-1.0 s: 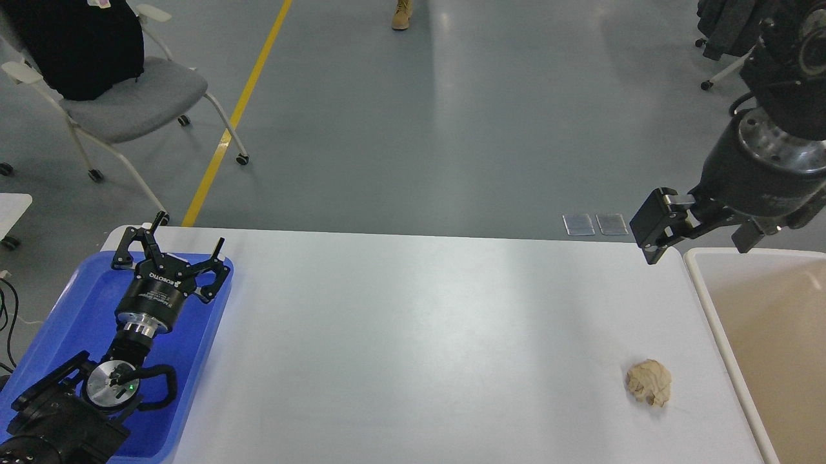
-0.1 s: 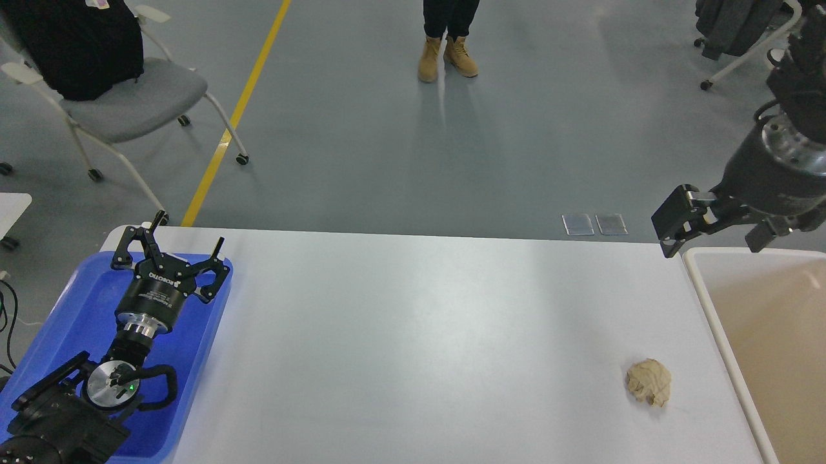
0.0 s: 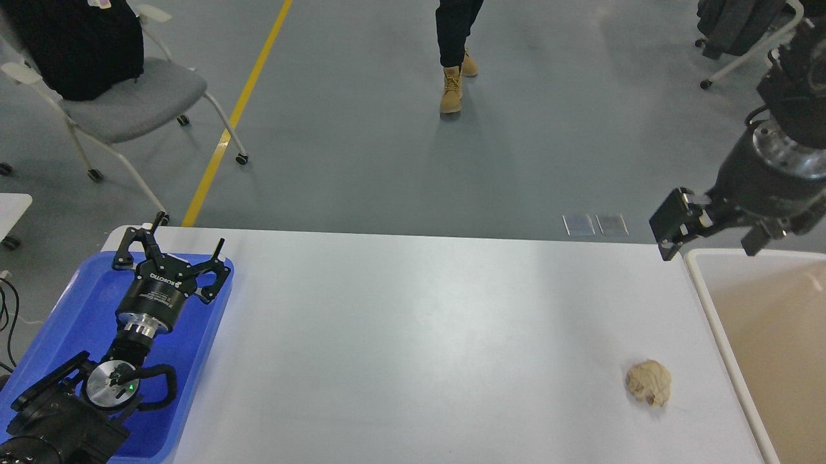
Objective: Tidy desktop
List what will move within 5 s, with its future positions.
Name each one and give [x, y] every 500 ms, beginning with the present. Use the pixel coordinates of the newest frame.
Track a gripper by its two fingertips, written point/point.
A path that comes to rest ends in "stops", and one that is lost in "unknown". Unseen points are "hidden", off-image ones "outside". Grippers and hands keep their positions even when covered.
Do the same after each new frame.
crumpled brown paper ball: [649, 383] [649, 383] [649, 383] [649, 383] [649, 383] [649, 383] [647, 385] [652, 376] [694, 340] [776, 287] hidden
robot's right gripper: [654, 250]/[728, 248] [658, 305]/[722, 301] [646, 359]/[704, 357] [631, 363]/[686, 363] [620, 369]/[672, 369] [617, 374]/[666, 373] [633, 378]/[633, 378] [636, 374]/[636, 374] [672, 332]/[672, 332] [754, 274]/[754, 274] [816, 208]/[816, 208]

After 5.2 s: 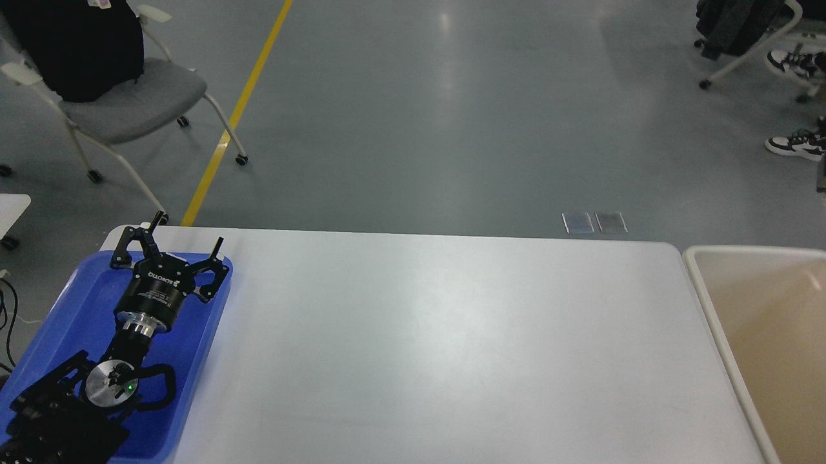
crumpled brown paper ball: hidden hidden hidden [813, 328] [799, 348] [791, 353] hidden hidden hidden hidden hidden
robot's right gripper: outside outside outside outside outside outside outside [801, 225]/[803, 277] [725, 158]/[718, 210] [632, 133]/[610, 183] [585, 157]/[553, 200]

